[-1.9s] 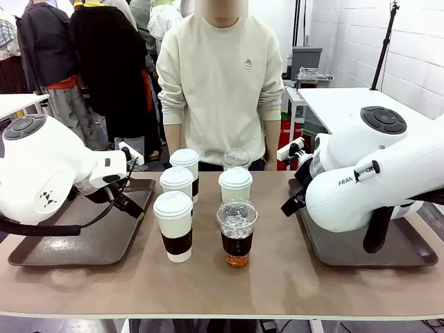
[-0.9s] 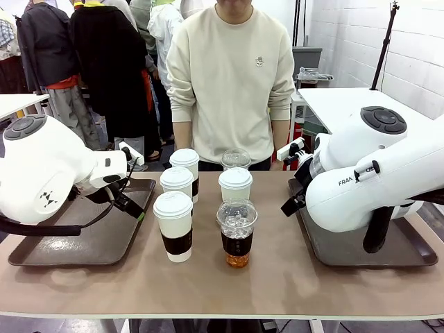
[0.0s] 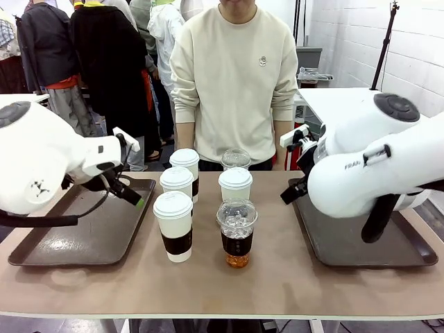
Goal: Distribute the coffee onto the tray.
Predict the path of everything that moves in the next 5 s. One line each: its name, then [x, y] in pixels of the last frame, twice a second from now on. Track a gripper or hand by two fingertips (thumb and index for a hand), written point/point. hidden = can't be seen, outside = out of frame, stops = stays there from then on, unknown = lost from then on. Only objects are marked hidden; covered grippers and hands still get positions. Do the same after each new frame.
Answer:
white paper cup with black sleeve: [236, 198] [236, 198] [236, 198] [236, 198] [236, 198] [236, 198] [236, 198] [225, 155] [186, 105] [178, 100] [156, 103]
left gripper: [142, 205]/[142, 201] [120, 178]/[119, 175] [103, 168]/[102, 166] [99, 166]/[98, 163] stops
right gripper: [282, 201]/[284, 196] [292, 174]/[293, 171] [306, 166]/[306, 163] [310, 164]/[310, 161] [312, 164]/[312, 161] [312, 164]/[312, 161] [312, 164]/[312, 161] [311, 166]/[311, 162] [303, 178]/[312, 155] [301, 196]/[303, 170] [302, 201]/[302, 174]
hand on the left: [190, 166]/[186, 174] [190, 166]/[186, 174] [190, 166]/[185, 174] [188, 165]/[185, 174] [187, 164]/[184, 173] [186, 163]/[182, 171] [185, 160]/[181, 168] [194, 130]/[189, 143] [178, 69]/[178, 92] [163, 66]/[175, 91] [143, 75]/[147, 94]
hand on the right: [273, 170]/[276, 178] [273, 170]/[276, 178] [272, 170]/[276, 178] [270, 161]/[274, 168] [268, 149]/[272, 157] [226, 151]/[246, 160] [223, 170]/[237, 189] [225, 125]/[237, 141] [179, 68]/[179, 86] [162, 66]/[165, 79] [193, 63]/[193, 72]

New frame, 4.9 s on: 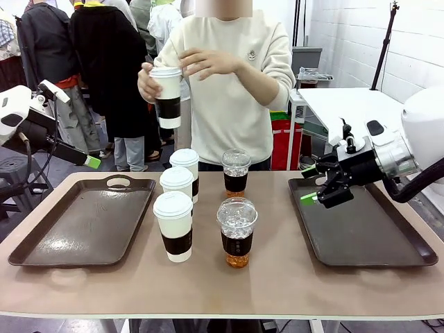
white paper cup with black sleeve: [167, 97] [110, 126] [83, 155] [86, 166] [87, 173] stops
right gripper: [302, 201]/[302, 174] [302, 199]/[302, 172] [305, 189]/[306, 164] [299, 181]/[299, 160] [296, 176]/[297, 156] [294, 174]/[295, 155] [276, 177]/[277, 160] [271, 174]/[272, 158] [269, 175]/[270, 159] [263, 177]/[263, 160] [256, 177]/[255, 161]
hand on the left: [147, 66]/[162, 89] [126, 111]/[89, 111] [98, 142]/[60, 135] [100, 154]/[67, 144] [112, 153]/[94, 143] [174, 159]/[170, 162] [195, 163]/[191, 171] [194, 164]/[190, 171] [190, 162]/[185, 169] [190, 148]/[180, 157] [202, 149]/[166, 162]
hand on the right: [180, 57]/[180, 66] [246, 85]/[244, 95] [273, 167]/[277, 174] [273, 167]/[277, 174] [275, 167]/[279, 174] [281, 168]/[284, 175] [283, 170]/[287, 177] [281, 169]/[284, 176] [272, 168]/[275, 175] [267, 167]/[271, 174] [268, 167]/[271, 174]

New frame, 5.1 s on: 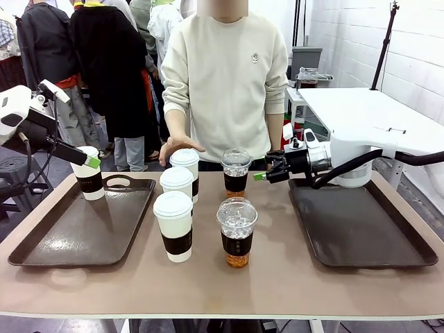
white paper cup with black sleeve: [185, 176] [186, 176] [184, 168] [170, 152] [146, 144] [122, 149] [121, 161] [122, 171] [123, 175] stops
clear iced coffee cup: [236, 173] [236, 173] [236, 173] [235, 174] [236, 174] [236, 174] [235, 174] [235, 174] [234, 175] [233, 173] [237, 164]
right gripper: [255, 177]/[254, 162] [251, 180]/[250, 164] [249, 181]/[248, 167] [246, 185]/[244, 171] [241, 184]/[241, 169] [238, 183]/[238, 168] [237, 185]/[237, 171] [236, 186]/[236, 172] [234, 185]/[234, 174] [233, 182]/[233, 173] [236, 170]/[236, 163]
hand on the left: [205, 150]/[163, 164] [201, 157]/[168, 166] [196, 152]/[167, 160] [184, 134]/[152, 142] [162, 128]/[127, 133] [139, 134]/[102, 133] [136, 146]/[100, 146] [137, 156]/[102, 156] [139, 160]/[100, 157] [162, 136]/[132, 128] [213, 160]/[206, 164]
hand on the right: [268, 166]/[271, 174] [270, 167]/[274, 174] [272, 168]/[276, 175] [273, 168]/[277, 175] [273, 169]/[277, 176] [273, 168]/[277, 175] [273, 168]/[277, 175] [274, 167]/[277, 174] [274, 167]/[277, 174] [275, 168]/[278, 175] [278, 168]/[282, 175]

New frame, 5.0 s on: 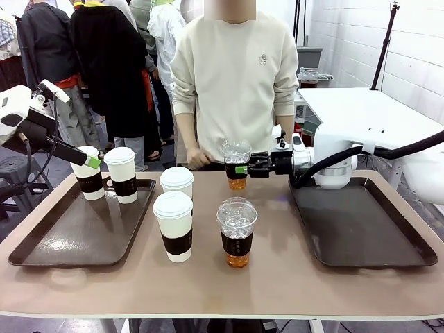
clear iced coffee cup: [237, 164] [252, 162] [269, 162] [272, 164] [279, 165] [306, 169] [333, 172] [339, 177] [346, 182] [345, 180] [344, 177]
right gripper: [236, 170]/[236, 163] [251, 169]/[250, 161] [268, 169]/[267, 161] [272, 171]/[271, 163] [278, 173]/[276, 164] [304, 177]/[302, 168] [331, 180]/[328, 171] [337, 186]/[334, 176] [344, 191]/[341, 181] [343, 188]/[341, 179] [342, 185]/[340, 175]
hand on the left: [213, 160]/[206, 164] [199, 172]/[194, 178] [198, 173]/[192, 179] [198, 172]/[192, 179] [198, 172]/[192, 178] [197, 170]/[190, 177] [195, 169]/[187, 176] [196, 149]/[189, 155] [196, 130]/[191, 134] [186, 131]/[179, 131] [176, 139]/[167, 138]
hand on the right: [278, 168]/[282, 175] [284, 168]/[288, 175] [283, 169]/[287, 176] [283, 169]/[286, 176] [278, 168]/[281, 175] [272, 168]/[276, 175] stops

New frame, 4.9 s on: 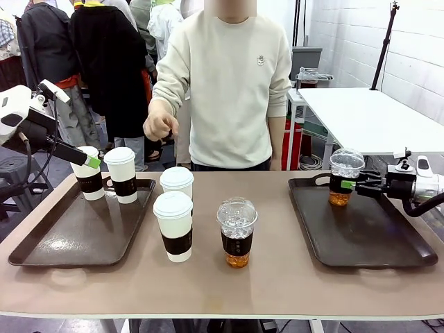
white paper cup with black sleeve: [175, 226] [175, 226] [175, 226] [175, 226] [171, 203] [168, 166] [159, 116] [120, 93] [71, 109] [62, 166] [61, 186]
right gripper: [341, 185]/[339, 176] [344, 185]/[342, 174] [347, 185]/[344, 173] [350, 185]/[346, 172] [357, 183]/[359, 171] [367, 178]/[372, 166] [377, 158]/[383, 147] [372, 131]/[377, 118] [350, 112]/[351, 96] [326, 139]/[318, 126] [312, 160]/[304, 145]
hand on the left: [175, 135]/[167, 132] [180, 155]/[168, 161] [185, 176]/[169, 190] [191, 196]/[170, 219] [187, 170]/[167, 185] [180, 129]/[163, 136] [161, 78]/[151, 84] [127, 62]/[103, 62] [85, 87]/[50, 75] [81, 144]/[54, 137] [79, 164]/[45, 165]

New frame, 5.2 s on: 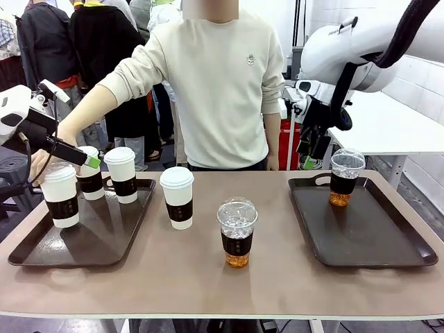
right gripper: [306, 168]/[298, 153] [305, 168]/[298, 152] [296, 173]/[289, 157] [288, 189]/[282, 170] [282, 207]/[277, 185] [280, 212]/[275, 189] [277, 219]/[272, 195] [271, 228]/[267, 204] [265, 237]/[263, 212] [260, 244]/[258, 219] [259, 246]/[255, 221]
hand on the left: [78, 172]/[42, 177] [78, 175]/[40, 182] [80, 178]/[35, 186] [92, 140]/[60, 142] [172, 119]/[161, 126] [212, 136]/[207, 143] [219, 145]/[215, 150] [220, 144]/[215, 149] [220, 143]/[216, 148] [208, 143]/[203, 149] [192, 146]/[187, 153]
hand on the right: [267, 166]/[271, 173] [267, 166]/[271, 173] [267, 166]/[271, 173] [269, 166]/[272, 173] [271, 166]/[275, 173] [282, 167]/[285, 174] [285, 167]/[288, 174] [282, 167]/[286, 174] [279, 167]/[283, 174] [275, 167]/[278, 174] [272, 167]/[275, 174]

